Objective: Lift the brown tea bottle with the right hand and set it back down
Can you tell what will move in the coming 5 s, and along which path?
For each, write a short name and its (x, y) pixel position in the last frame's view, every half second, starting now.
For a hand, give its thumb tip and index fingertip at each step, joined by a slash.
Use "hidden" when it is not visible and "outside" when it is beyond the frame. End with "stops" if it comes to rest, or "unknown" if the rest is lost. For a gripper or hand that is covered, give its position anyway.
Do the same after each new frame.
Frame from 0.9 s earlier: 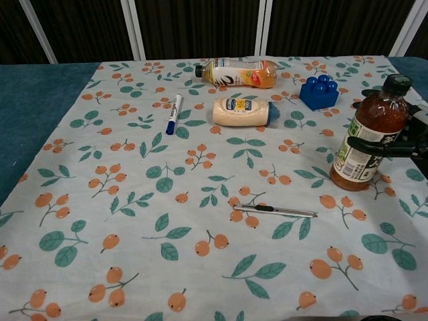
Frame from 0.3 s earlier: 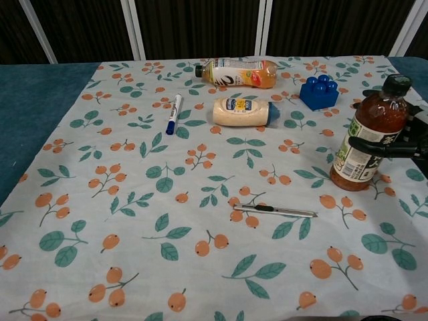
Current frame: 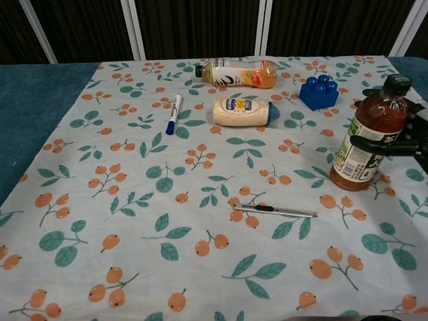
brown tea bottle: (370, 135) (369, 134) (372, 124) (372, 31) (393, 4) (392, 10) (396, 44) (409, 13) hidden (396, 41) (391, 64)
right robot hand: (352, 139)/(364, 92) (352, 140)/(361, 105) (354, 128)/(362, 98) (374, 21)/(377, 16) outside outside (376, 71)/(374, 28) outside outside (379, 49)/(383, 25) (372, 72)/(375, 47)

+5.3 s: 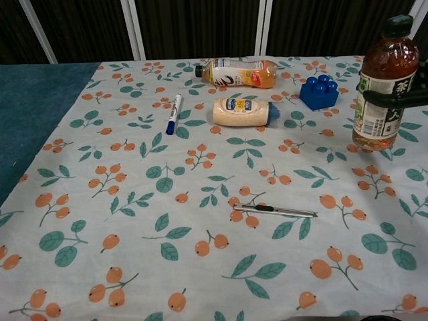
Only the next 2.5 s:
brown tea bottle: (385, 86) (374, 106) (365, 124) (370, 130) (375, 130) (375, 130)
right robot hand: (365, 95)/(368, 69) (355, 114)/(359, 88) (349, 131)/(353, 98) (352, 138)/(359, 80) outside outside

